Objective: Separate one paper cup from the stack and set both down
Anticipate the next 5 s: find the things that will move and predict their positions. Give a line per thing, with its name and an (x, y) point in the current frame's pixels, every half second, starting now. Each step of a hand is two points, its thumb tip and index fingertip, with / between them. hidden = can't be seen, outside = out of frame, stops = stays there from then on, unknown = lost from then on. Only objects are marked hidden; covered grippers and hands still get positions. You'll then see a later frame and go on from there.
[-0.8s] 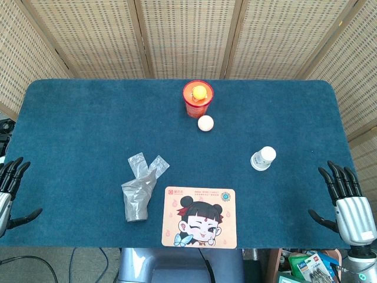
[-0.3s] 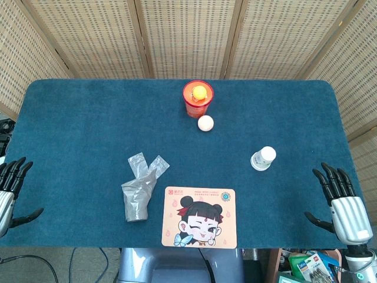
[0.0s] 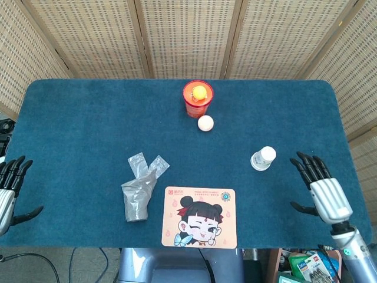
white paper cup (outer): (263, 158) (263, 158) (263, 158) (263, 157) (256, 155) (215, 154) (182, 155) (175, 156) (176, 158) (178, 158) (181, 156)
white paper cup (inner): (262, 160) (262, 160) (262, 160) (262, 159) (253, 156) (212, 156) (178, 156) (172, 157) (173, 159) (174, 159) (176, 157)
left robot hand: (43, 207)/(32, 160) (44, 202)/(34, 156) (45, 201)/(35, 156) (46, 201)/(37, 156) (48, 198)/(39, 153) (62, 182)/(58, 138) (94, 169)/(96, 133) (133, 163)/(140, 140) (155, 163)/(163, 145) (161, 165)/(171, 147) (161, 164)/(170, 147)
right robot hand: (291, 203)/(290, 159) (264, 169)/(259, 130) (264, 168)/(260, 139) (264, 166)/(261, 145) (256, 162)/(257, 144) (218, 158)/(221, 140) (186, 156)/(190, 140) (180, 156)/(185, 142) (181, 158)/(185, 144) (182, 158)/(187, 144) (186, 156)/(190, 142)

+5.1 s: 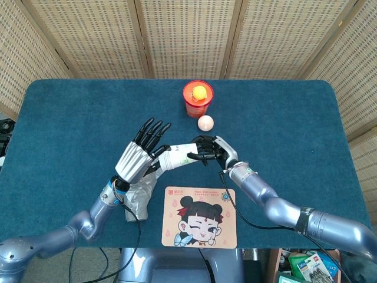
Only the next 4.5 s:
white paper cup (outer): (182, 155) (183, 154) (184, 156) (200, 150) (221, 150) (236, 151) (249, 154) (257, 155) stops
white paper cup (inner): (176, 157) (178, 156) (180, 157) (154, 150) (102, 142) (77, 150) (72, 162) (85, 151) (101, 146) (102, 146)
left robot hand: (161, 164)/(170, 147) (163, 162)/(170, 148) (165, 161)/(171, 149) (138, 157)/(143, 143) (87, 146)/(91, 133) (66, 149)/(70, 138) (64, 156)/(67, 148) (71, 145)/(81, 128) (64, 142)/(66, 112) (42, 155)/(29, 112)
right robot hand: (187, 155)/(191, 141) (188, 154)/(193, 141) (190, 155)/(194, 142) (205, 150)/(210, 137) (223, 152)/(227, 137) (236, 157)/(238, 139) (249, 162)/(246, 143) (261, 166)/(250, 130) (273, 168)/(265, 128) (294, 177)/(293, 137)

